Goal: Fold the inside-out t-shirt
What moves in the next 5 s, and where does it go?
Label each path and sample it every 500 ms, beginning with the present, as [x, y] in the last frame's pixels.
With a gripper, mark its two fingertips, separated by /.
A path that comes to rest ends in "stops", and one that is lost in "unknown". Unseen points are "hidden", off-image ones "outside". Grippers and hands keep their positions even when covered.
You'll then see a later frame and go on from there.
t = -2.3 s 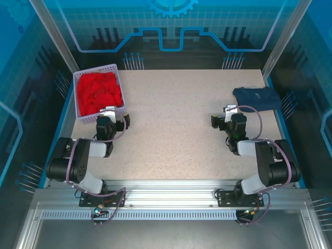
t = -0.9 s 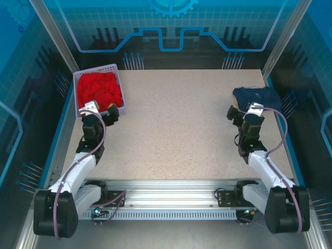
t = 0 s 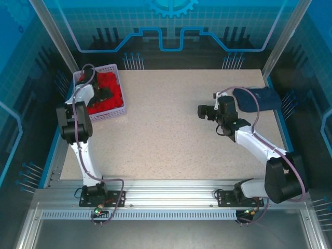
red t-shirt: [99, 93] [101, 93] [134, 57] [165, 103] [178, 121] [178, 121] [178, 121] [178, 119] [172, 100] [170, 95] [175, 107]
lilac plastic basket: [99, 93] [99, 93] [99, 93] [99, 93] [88, 94] [81, 94] stops
robot's left gripper: [94, 104]/[108, 97] [100, 90]/[100, 90] [130, 31]/[130, 31] [158, 89]/[173, 91] [129, 100]/[143, 97] [114, 94]/[126, 88] [147, 114]/[157, 112] [158, 127]/[158, 127] [115, 53]/[115, 53] [123, 70]/[123, 70] [140, 115]/[152, 111]
robot's right gripper: [202, 108]/[220, 108] [202, 109]/[220, 109] [208, 105]/[227, 106] [217, 103]/[237, 105] [209, 107]/[227, 108] [205, 110]/[223, 111] [189, 122]/[199, 121] [197, 125]/[197, 125] [233, 62]/[233, 62] [224, 72]/[224, 72] [203, 111]/[214, 111]

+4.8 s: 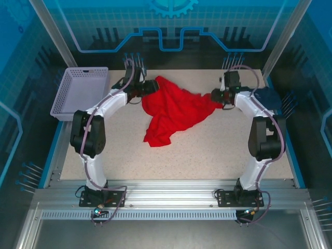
red t-shirt: [175, 109] [174, 104] [176, 101] [176, 102] [170, 102] [159, 112] [153, 118] [149, 116] [155, 115] [168, 114] [180, 114]
robot's left gripper: [150, 90]/[157, 87] [152, 132]/[166, 134] [157, 129]/[157, 129] [101, 70]/[101, 70] [112, 73]/[112, 73] [137, 83]/[137, 83] [141, 89]/[141, 89] [137, 86]/[137, 86] [112, 75]/[112, 75] [101, 60]/[101, 60] [139, 73]/[149, 72]
robot's right gripper: [213, 97]/[220, 97] [205, 108]/[216, 107] [212, 103]/[212, 103] [252, 50]/[252, 50] [240, 64]/[240, 64] [212, 99]/[221, 100] [167, 136]/[176, 127] [171, 126]/[172, 125] [224, 79]/[224, 79] [236, 66]/[236, 66] [205, 65]/[213, 63]

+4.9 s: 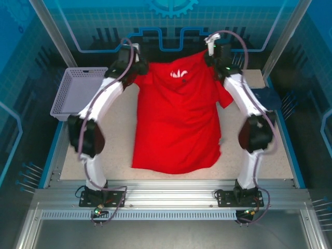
red t-shirt: [178, 114] [190, 114] [194, 114] [187, 116] [179, 118] stops
robot's left gripper: [137, 65]/[145, 64] [147, 103]/[160, 102] [170, 122]/[180, 123] [145, 124]/[155, 122] [170, 134]/[179, 141] [187, 154]/[191, 163] [191, 157]/[192, 160] [188, 150]/[189, 151] [193, 158]/[195, 161] [191, 153]/[191, 153] [186, 139]/[186, 139]
robot's right gripper: [210, 52]/[216, 50] [203, 96]/[214, 94] [211, 116]/[220, 117] [191, 123]/[198, 124] [200, 114]/[208, 115] [206, 117]/[214, 120] [207, 117]/[215, 119] [207, 118]/[215, 121] [207, 120]/[215, 122] [208, 123]/[216, 125] [198, 145]/[209, 144]

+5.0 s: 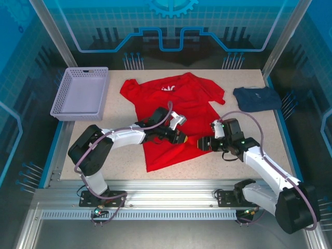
robot's left gripper: [187, 139]/[187, 139] [186, 138]/[186, 138] [184, 139]/[184, 139] [182, 141]/[186, 143] [186, 132]/[186, 132] [184, 123]/[184, 123] [182, 116]/[182, 116] [183, 110]/[183, 110] [188, 92]/[188, 92] [186, 92]/[186, 92] [181, 88]/[181, 88]
robot's right gripper: [199, 143]/[209, 143] [191, 144]/[201, 141] [194, 136]/[194, 136] [194, 137]/[194, 137] [191, 141]/[203, 135] [182, 145]/[188, 140] [175, 133]/[180, 130] [166, 118]/[177, 112] [162, 126]/[173, 119] [166, 114]/[177, 108] [170, 116]/[179, 112]

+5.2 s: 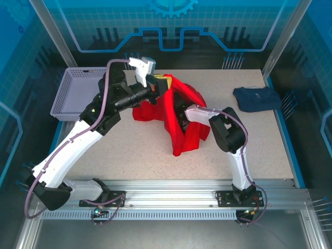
red t-shirt: [175, 113] [172, 106] [177, 107] [178, 109] [180, 106] [178, 109] [179, 112] [181, 116] [178, 118] [173, 120] [166, 122]
robot's left gripper: [170, 78]/[170, 78] [134, 73]/[134, 73] [138, 100]/[138, 100] [134, 118]/[134, 118] [131, 112]/[140, 109] [163, 94]/[170, 96] [154, 96]/[154, 96] [146, 108]/[155, 109] [167, 99]/[167, 99] [167, 107]/[167, 107] [149, 100]/[153, 101]
robot's right gripper: [174, 116]/[174, 116] [171, 114]/[171, 114] [171, 98]/[171, 98] [182, 87]/[182, 87] [185, 83]/[185, 83] [182, 86]/[182, 86] [188, 84]/[189, 84] [182, 92]/[182, 92] [180, 84]/[180, 84] [178, 79]/[178, 79] [181, 85]/[181, 85]

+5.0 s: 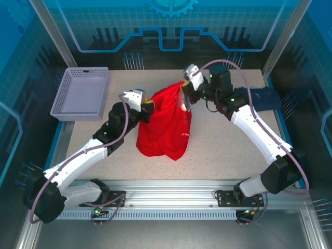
red t-shirt: [166, 122] [182, 109] [181, 115] [180, 115] [180, 116] [178, 124] [176, 131] [176, 132] [175, 130] stops
robot's left gripper: [149, 100]/[153, 101] [144, 105]/[153, 108] [168, 114]/[172, 117] [169, 102]/[175, 104] [168, 92]/[168, 92] [173, 125]/[175, 128] [152, 122]/[161, 124] [173, 131]/[181, 132] [167, 114]/[167, 114] [165, 110]/[165, 110] [148, 98]/[148, 98]
robot's right gripper: [181, 85]/[181, 85] [180, 82]/[180, 82] [180, 87]/[180, 87] [179, 89]/[179, 89] [183, 89]/[183, 89] [178, 98]/[178, 98] [182, 147]/[182, 147] [181, 152]/[183, 150] [192, 134]/[199, 131] [184, 135]/[186, 134] [201, 114]/[201, 114]

